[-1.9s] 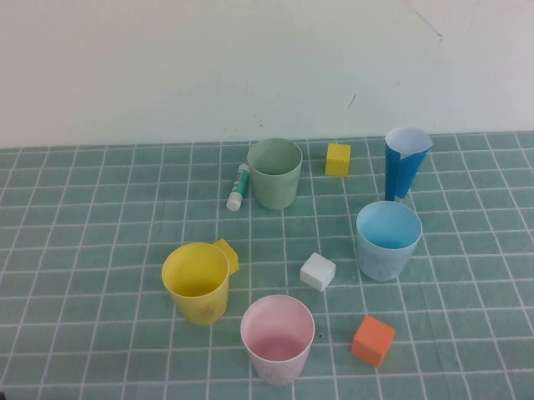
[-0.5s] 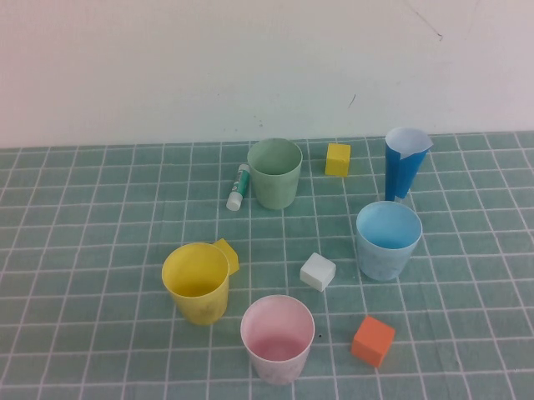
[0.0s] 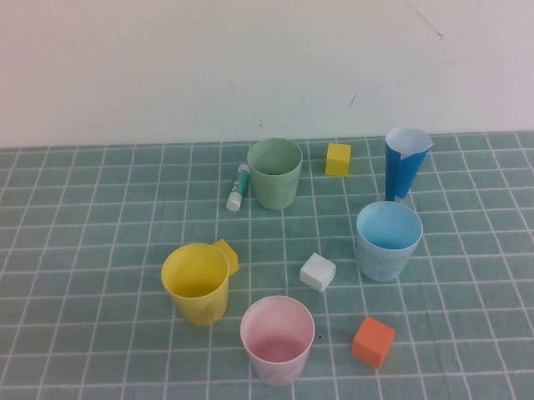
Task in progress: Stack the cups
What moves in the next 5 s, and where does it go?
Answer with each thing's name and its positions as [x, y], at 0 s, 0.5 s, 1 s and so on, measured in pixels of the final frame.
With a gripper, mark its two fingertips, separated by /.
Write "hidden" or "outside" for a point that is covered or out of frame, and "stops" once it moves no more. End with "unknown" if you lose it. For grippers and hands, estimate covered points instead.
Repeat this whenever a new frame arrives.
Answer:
yellow cup: [197, 283] [197, 283] [197, 283] [197, 283] [199, 284] [249, 246] [260, 282] [271, 318] [274, 324] [277, 329] [275, 329]
light blue cup: [388, 240] [388, 240] [388, 240] [388, 240] [388, 240] [388, 240] [388, 240] [388, 240] [388, 240] [388, 240] [374, 230]
robot's left gripper: outside outside [93, 262]/[101, 262] [135, 244]/[173, 255] [187, 265]/[194, 268] [229, 223]/[230, 224] [245, 268]/[246, 270] [241, 226]/[253, 234] [147, 116]/[147, 116] [63, 302]/[64, 302] [31, 352]/[32, 353]
robot's right gripper: outside outside outside outside outside outside outside outside [532, 252]/[532, 252] [436, 227]/[439, 222] [393, 234]/[411, 218]

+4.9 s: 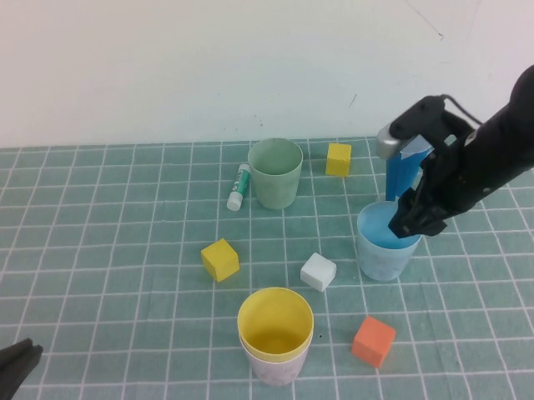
yellow cup: [275, 329] [275, 329] [275, 329] [275, 329] [275, 329] [275, 329] [275, 329] [275, 329] [267, 300] [288, 116] [294, 106]
pink cup: [277, 339] [277, 339] [277, 339] [277, 339] [277, 339] [277, 339] [277, 339] [277, 339] [266, 310] [283, 123] [288, 113]
light blue cup: [388, 240] [317, 188] [280, 146] [277, 143] [278, 152] [276, 157] [274, 161] stops
robot's left gripper: [31, 350]/[31, 350] [32, 344]/[33, 344] [42, 342]/[42, 342] stops
robot's right gripper: [396, 228]/[416, 209] [360, 218]/[361, 217] [288, 99]/[289, 97] [287, 125]/[288, 124] [280, 139]/[293, 121] [268, 174]/[277, 153] [263, 266]/[266, 237] [287, 314]/[293, 283] [282, 308]/[282, 305] [289, 67]/[290, 65] [305, 94]/[306, 92]

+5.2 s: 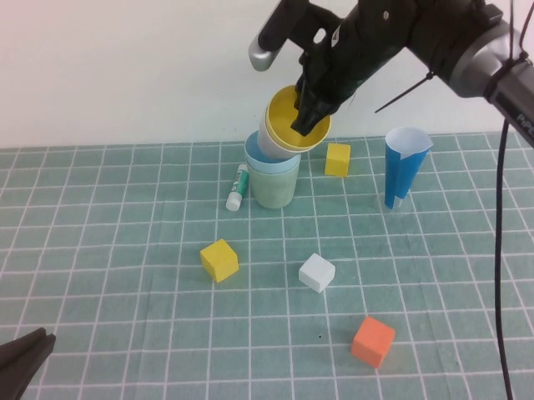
yellow cup: [295, 123] [273, 130] [272, 145] stops
pink cup: [289, 130] [272, 142] [272, 154] stops
robot's left gripper: [46, 341]/[46, 341] [44, 340]/[44, 340] [44, 340]/[44, 340] [10, 347]/[10, 347] [36, 369]/[36, 369] [45, 374]/[45, 375] [48, 376]/[48, 376] outside outside outside outside
robot's right gripper: [302, 107]/[303, 105] [293, 113]/[301, 100] [302, 52]/[309, 42] outside outside outside outside stops

